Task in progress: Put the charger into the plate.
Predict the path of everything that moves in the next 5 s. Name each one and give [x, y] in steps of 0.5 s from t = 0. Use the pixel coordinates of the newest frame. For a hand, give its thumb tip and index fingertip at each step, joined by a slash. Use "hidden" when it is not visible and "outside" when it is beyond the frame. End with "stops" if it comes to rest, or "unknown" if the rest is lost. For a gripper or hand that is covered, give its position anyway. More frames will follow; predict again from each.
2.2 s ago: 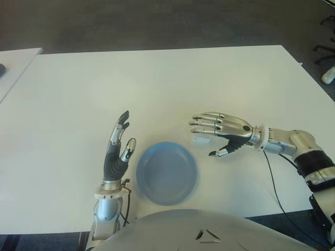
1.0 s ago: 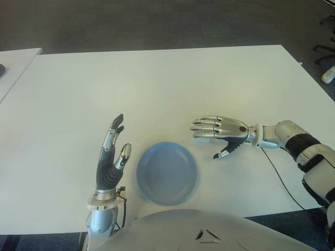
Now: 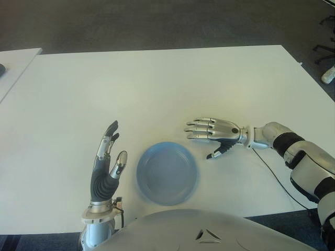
left robot hand: [125, 152]/[117, 121] [123, 156]/[115, 125] [120, 158]/[111, 128] [118, 167]/[107, 136] [115, 174]/[103, 141] [111, 179]/[100, 145] [101, 185]/[94, 150] [94, 191]/[88, 151] [88, 195]/[83, 154] [83, 198]/[77, 158] [80, 199]/[73, 157]
right robot hand: [207, 157]/[187, 137] [205, 161]/[185, 140] [204, 163]/[183, 141] [199, 164]/[179, 139] [197, 163]/[177, 137] [195, 163]/[176, 134] [192, 161]/[176, 132] [193, 158]/[178, 131] [192, 153]/[180, 126] [192, 151]/[182, 124] [193, 151]/[182, 124]

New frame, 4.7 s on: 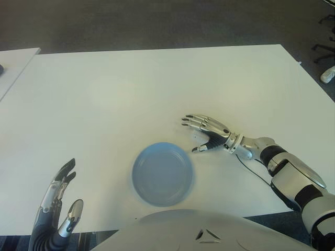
left robot hand: [81, 200]/[74, 159] [80, 199]/[73, 156] [80, 198]/[73, 154] [77, 196]/[70, 153] [76, 193]/[70, 153] [74, 188]/[68, 152] [75, 190]/[71, 152] [78, 190]/[74, 152] [83, 189]/[79, 151] [87, 187]/[83, 151] [90, 187]/[86, 152]
right robot hand: [193, 151]/[182, 124] [193, 151]/[182, 124] [193, 150]/[184, 123] [195, 150]/[185, 123] [198, 151]/[187, 124] [202, 153]/[191, 126] [203, 153]/[192, 127] [203, 153]/[192, 129] [203, 152]/[192, 131] [206, 152]/[192, 133] [207, 152]/[194, 135]

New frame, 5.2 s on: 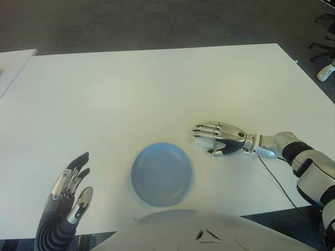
white charger: [206, 139] [213, 140] [219, 141] [225, 142] [225, 141] [224, 141] [223, 136] [221, 130] [220, 126] [219, 125] [207, 132]
left robot hand: [91, 187]/[87, 153] [81, 189]/[79, 155] [71, 191]/[71, 158] [64, 194]/[63, 161] [68, 194]/[64, 161] [69, 193]/[64, 160] [75, 187]/[71, 158] [83, 180]/[80, 156] [89, 177]/[85, 154] [94, 176]/[86, 152] [94, 177]/[85, 150]
right robot hand: [208, 152]/[194, 135] [209, 153]/[201, 139] [209, 155]/[209, 143] [210, 156]/[215, 145] [210, 155]/[216, 144] [209, 155]/[215, 144] [208, 152]/[214, 139] [207, 147]/[213, 133] [207, 145]/[212, 130] [207, 144]/[211, 129] [197, 154]/[200, 138]

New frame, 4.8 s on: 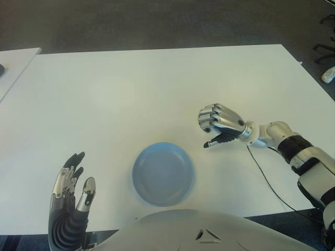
white charger: [216, 127] [194, 141] [187, 149] [178, 157] [174, 166] [173, 168] [169, 168] [168, 165] stops
left robot hand: [92, 178]/[84, 152] [97, 175]/[87, 146] [103, 170]/[93, 141] [109, 168]/[98, 138] [117, 166]/[106, 137] [122, 162]/[111, 134] [130, 158]/[118, 131] [135, 158]/[124, 128] [137, 156]/[128, 127] [139, 154]/[130, 125] [139, 150]/[130, 123]
right robot hand: [204, 146]/[209, 131] [185, 165]/[187, 147] [179, 174]/[181, 155] [173, 184]/[172, 164] [175, 194]/[170, 175] [179, 199]/[170, 181] [174, 197]/[164, 180] [172, 192]/[163, 177] [172, 191]/[158, 176] [171, 193]/[147, 175] [169, 187]/[139, 164]

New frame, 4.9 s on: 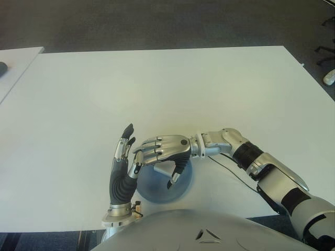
left robot hand: [140, 152]/[132, 124] [134, 144]/[123, 117] [133, 140]/[121, 115] [119, 138]/[107, 117] [113, 141]/[102, 120] [106, 140]/[97, 120] [105, 138]/[95, 118] [109, 140]/[100, 126] [109, 135]/[102, 123] [113, 131]/[106, 118] [111, 129]/[104, 115]
right robot hand: [168, 188]/[139, 165] [171, 184]/[139, 159] [169, 175]/[137, 147] [169, 157]/[142, 124] [180, 127]/[167, 97] [188, 114]/[183, 87] [197, 111]/[193, 91] [194, 107]/[197, 94] [197, 108]/[203, 96] [200, 110]/[206, 97] [212, 112]/[218, 98]

